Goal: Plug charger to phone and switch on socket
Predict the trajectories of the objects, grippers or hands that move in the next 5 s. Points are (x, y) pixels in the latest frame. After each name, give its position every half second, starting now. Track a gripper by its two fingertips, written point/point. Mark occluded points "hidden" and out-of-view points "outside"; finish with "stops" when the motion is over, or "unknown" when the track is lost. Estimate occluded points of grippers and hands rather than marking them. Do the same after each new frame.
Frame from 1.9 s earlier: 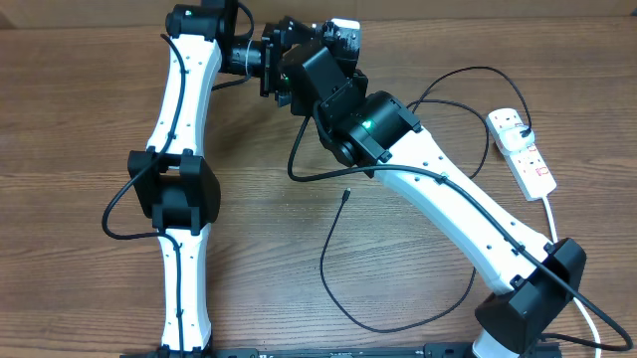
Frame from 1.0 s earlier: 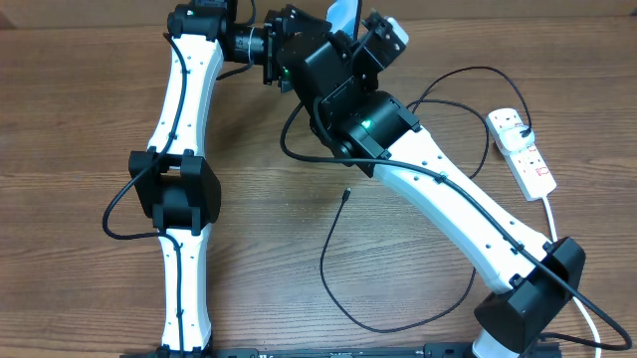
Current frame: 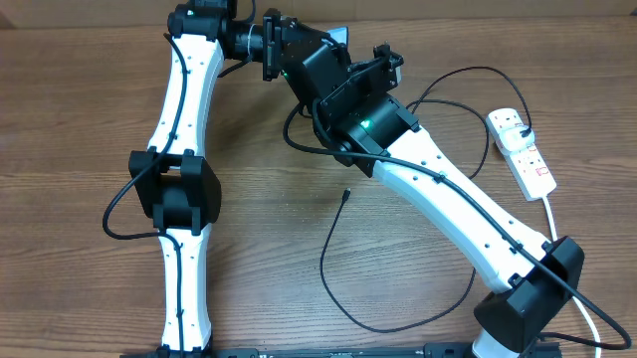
Galaxy smartphone: (328, 58) (327, 60) (325, 61) (325, 60) (312, 63) (280, 70) (248, 78) (240, 80) stops
robot's left gripper: (327, 56)/(328, 39) (327, 54)/(328, 41) (328, 50)/(328, 45) (328, 48)/(328, 48) (325, 52)/(325, 52) (312, 56)/(312, 56) (242, 70)/(242, 70) (236, 69)/(236, 69) stops
robot's right gripper: (326, 58)/(327, 61) (322, 57)/(324, 63) (320, 57)/(322, 63) (317, 49)/(321, 70) (313, 28)/(342, 76) (436, 46)/(467, 92) (401, 117)/(444, 146) (350, 181)/(387, 191) (345, 193)/(377, 201) (332, 198)/(363, 204) (339, 199)/(360, 204)

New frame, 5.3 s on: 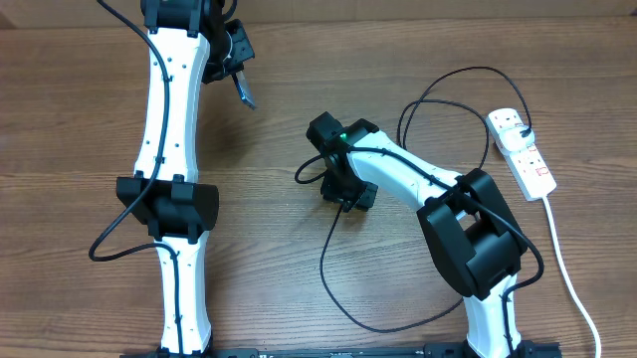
Galaxy smartphone: (240, 80) (240, 80) (240, 80) (240, 80) (240, 80) (240, 80) (240, 80) (240, 80) (240, 80) (267, 57) (293, 31)
robot's left gripper: (236, 69)/(236, 69) (236, 68)/(236, 68) (236, 68)/(236, 68) (236, 68)/(236, 68) (236, 68)/(236, 68) (236, 68)/(236, 68) (236, 68)/(236, 68) (236, 68)/(236, 68) (236, 68)/(236, 68) (268, 53)/(268, 53) (300, 27)/(300, 27)
robot's right gripper: (339, 201)/(358, 205) (341, 203)/(354, 207) (340, 203)/(351, 206) (342, 204)/(349, 206) (343, 205)/(349, 207) (343, 205)/(350, 207) (344, 206)/(348, 207) (345, 206)/(348, 207) (346, 207)/(346, 207) (345, 201)/(345, 201) (336, 178)/(336, 178)

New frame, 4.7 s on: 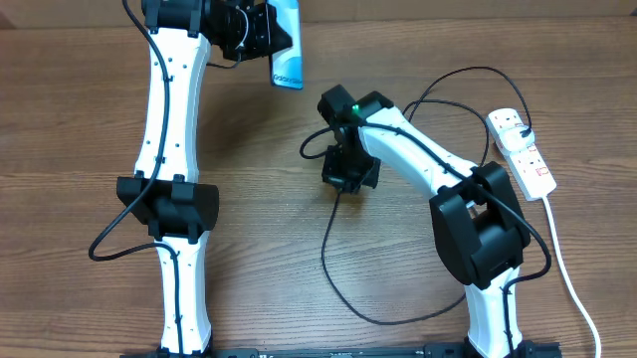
Galaxy smartphone: (285, 42) (299, 24) (310, 22) (316, 28) (323, 33) (328, 37) (336, 40) stops
black charger cable: (426, 194) (423, 184) (417, 177) (417, 174) stops
robot's left gripper: (288, 42)/(288, 42) (302, 23)/(302, 23) (313, 17)/(313, 17) (328, 27)/(328, 27) (329, 29)/(329, 29) (330, 29)/(330, 29) (342, 35)/(342, 35) stops
robot's right gripper: (341, 190)/(341, 190) (328, 163)/(328, 163) (311, 154)/(311, 154) (313, 134)/(313, 134) (327, 111)/(327, 111) (318, 117)/(318, 117) (324, 117)/(324, 117) stops

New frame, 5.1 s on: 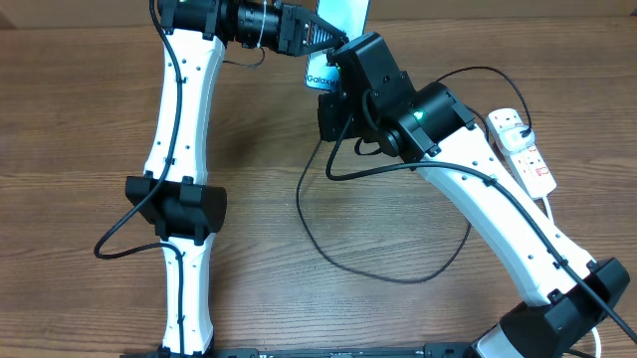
Galaxy smartphone: (336, 42) (331, 41) (285, 44) (262, 52) (255, 58) (251, 63) stops
robot's left gripper: (342, 36)/(342, 36) (336, 36)/(336, 36) (276, 44)/(276, 44) (261, 52)/(261, 52) (256, 58)/(256, 58) (252, 63)/(252, 63) stops
robot's right gripper: (327, 112)/(327, 112) (327, 117)/(331, 117) (345, 96)/(362, 99) (332, 93)/(360, 100) (322, 114)/(342, 120) (321, 123)/(339, 128) (327, 136)/(343, 140) (335, 142)/(351, 146) (332, 137)/(343, 140) (333, 141)/(341, 144) (336, 141)/(339, 142)

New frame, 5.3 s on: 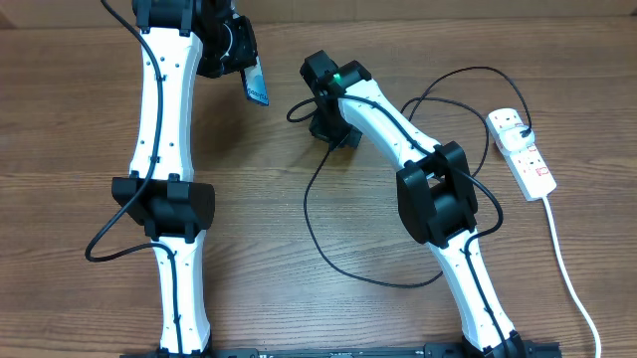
Galaxy smartphone: (250, 65) (273, 38) (282, 6) (291, 8) (300, 10) (305, 12) (292, 18) (275, 26) (245, 52) (222, 78) (220, 83)
black charger cable: (416, 174) (417, 175) (416, 167) (409, 164) (403, 162) (403, 161) (403, 164) stops
robot's left gripper: (251, 63)/(251, 63) (275, 39)/(275, 39) outside outside outside outside outside (289, 8)/(289, 8) (243, 55)/(243, 55) (221, 71)/(221, 71) (219, 71)/(219, 71)
robot's right gripper: (336, 141)/(337, 141) (339, 140)/(339, 140) (328, 94)/(328, 94) (292, 109)/(292, 109) (296, 89)/(296, 89) (302, 88)/(302, 88) (311, 91)/(311, 91) (312, 84)/(326, 84) (314, 71)/(343, 76) (308, 94)/(331, 101) (311, 118)/(333, 124)

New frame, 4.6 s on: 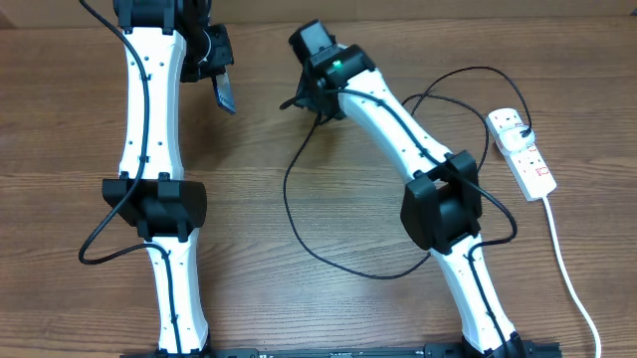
robot's right gripper: (307, 101)/(329, 107) (312, 121)/(333, 127) (314, 124)/(335, 131) (316, 129)/(339, 135) (333, 153)/(355, 157) (349, 178)/(367, 180) (378, 158)/(412, 168) (361, 132)/(384, 145) (360, 148)/(378, 159) (355, 159)/(371, 170) (352, 166)/(366, 175)

